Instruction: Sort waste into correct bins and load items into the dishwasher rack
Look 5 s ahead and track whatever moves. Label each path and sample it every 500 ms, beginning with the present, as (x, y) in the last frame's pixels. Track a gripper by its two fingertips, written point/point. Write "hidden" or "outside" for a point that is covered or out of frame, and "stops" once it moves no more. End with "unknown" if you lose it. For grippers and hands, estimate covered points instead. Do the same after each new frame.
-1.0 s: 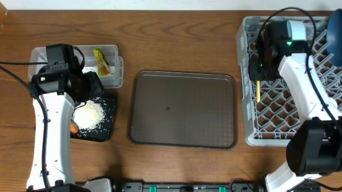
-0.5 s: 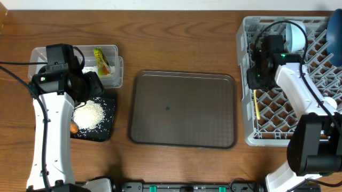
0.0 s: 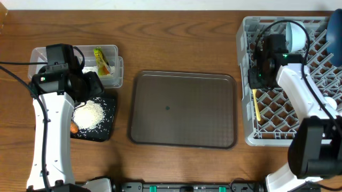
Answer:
left gripper: (76, 94)/(98, 90) (86, 94)/(110, 92) (95, 95)/(122, 94) (92, 99)/(121, 99) (89, 109)/(118, 107) (87, 116)/(116, 113) stops
right gripper: (252, 85)/(258, 85) (241, 79)/(256, 79) (230, 74)/(254, 74) (239, 78)/(266, 77) (244, 92)/(271, 91) (248, 103)/(275, 101) (249, 101)/(277, 99) (252, 98)/(280, 96) (251, 102)/(282, 100) (250, 109)/(283, 106) (250, 110)/(283, 108)

